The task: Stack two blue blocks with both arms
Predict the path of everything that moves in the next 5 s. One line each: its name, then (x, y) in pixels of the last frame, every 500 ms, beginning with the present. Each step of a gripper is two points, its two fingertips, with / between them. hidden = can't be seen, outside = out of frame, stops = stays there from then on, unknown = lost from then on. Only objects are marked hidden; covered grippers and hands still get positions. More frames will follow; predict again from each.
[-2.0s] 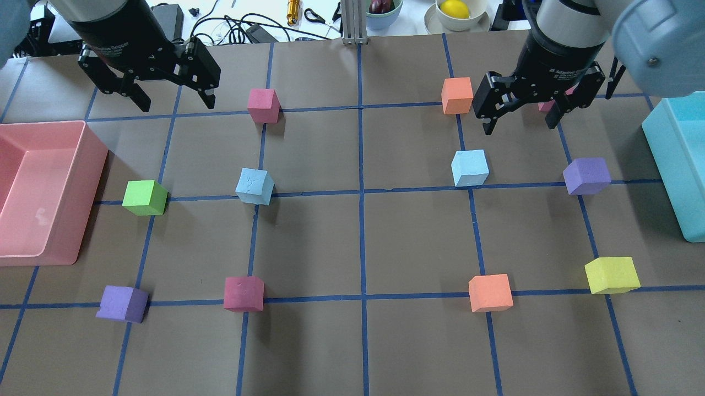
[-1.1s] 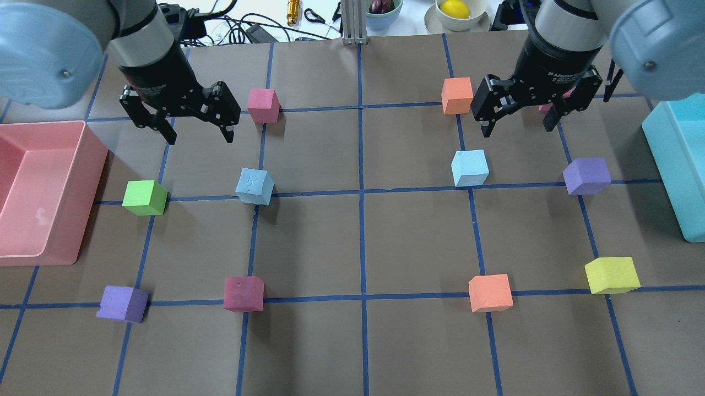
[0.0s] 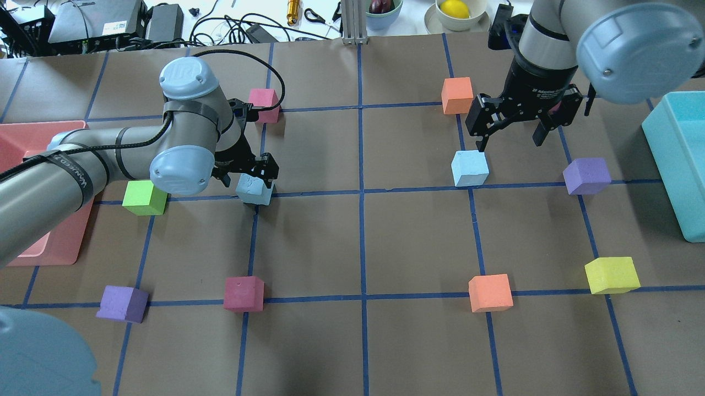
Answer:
light blue block: (254, 187) (254, 187) (254, 187) (254, 187) (257, 186) (257, 181) (256, 179) (255, 176) (253, 172) (249, 169) (245, 170)
light blue block: (469, 168) (469, 168) (469, 168) (469, 168) (471, 169) (454, 176) (412, 195) (382, 220) (368, 230) (363, 232) (361, 229)
robot's left gripper: (231, 185)/(269, 186) (235, 191)/(272, 192) (238, 192)/(274, 193) (239, 191)/(274, 192) (247, 190)/(268, 190) (247, 184)/(267, 184) (246, 183)/(266, 183) (244, 180)/(265, 180) (243, 176)/(264, 176) (240, 173)/(262, 173) (236, 174)/(259, 174)
robot's right gripper: (482, 147)/(534, 142) (469, 147)/(513, 142) (459, 162)/(499, 158) (457, 167)/(496, 164) (456, 169)/(493, 166) (457, 169)/(481, 168) (391, 199)/(416, 200) (365, 227)/(389, 227) (356, 230)/(380, 230) (352, 233)/(376, 234) (347, 226)/(379, 227)

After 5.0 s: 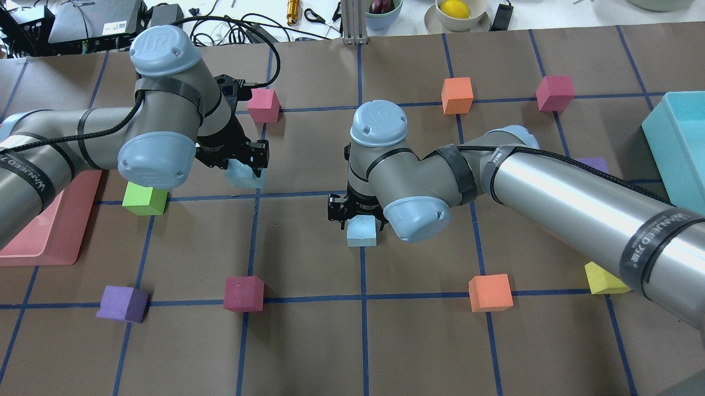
light blue block: (245, 171) (257, 177) (295, 187) (340, 211) (357, 220) (362, 224) (362, 220) stops
robot's left gripper: (236, 174)/(259, 174) (246, 179)/(270, 179) (286, 191)/(310, 189) (329, 215)/(353, 212) (345, 222)/(368, 219) (350, 227)/(374, 225) (339, 216)/(382, 214) (287, 172)/(334, 171) (174, 137)/(228, 137) (146, 125)/(204, 124) (138, 120)/(197, 121)
robot's right gripper: (346, 225)/(380, 227) (355, 204)/(397, 207) (413, 174)/(459, 177) (440, 170)/(489, 172) (482, 146)/(535, 147) (505, 135)/(565, 135) (507, 138)/(568, 138) stops

